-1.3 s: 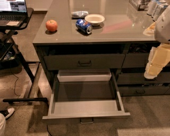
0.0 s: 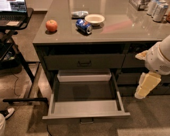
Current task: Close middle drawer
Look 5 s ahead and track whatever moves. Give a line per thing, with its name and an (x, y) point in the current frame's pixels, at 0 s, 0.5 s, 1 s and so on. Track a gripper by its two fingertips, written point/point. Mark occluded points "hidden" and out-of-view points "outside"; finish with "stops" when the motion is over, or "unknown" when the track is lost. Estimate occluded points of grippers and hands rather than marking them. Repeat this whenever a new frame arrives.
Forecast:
gray drawer with metal handle: (86, 96) (86, 96) (86, 96) (86, 96) (86, 96) (86, 96) (86, 96) (86, 95) (85, 93) (85, 90) (85, 82)
robot gripper: (136, 56)/(139, 97) (131, 64)/(134, 104) (121, 82)/(124, 121) (111, 103)/(112, 135) (105, 121)/(104, 135) (102, 121)/(102, 131) (100, 120)/(100, 126) (98, 119)/(98, 121) (96, 113)/(96, 118) (95, 106)/(95, 119) (95, 97)/(94, 119)

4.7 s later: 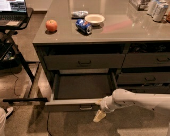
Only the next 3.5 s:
gray drawer with metal handle: (85, 87) (85, 80) (84, 77) (84, 77) (84, 77) (84, 75) (84, 74) (84, 73)
robot gripper: (95, 103)/(95, 121) (95, 95)/(93, 118) (96, 90)/(93, 113) (98, 86)/(96, 108) (100, 83)/(98, 103) (100, 80)/(98, 101) (100, 79)/(98, 99) (100, 78)/(97, 97)

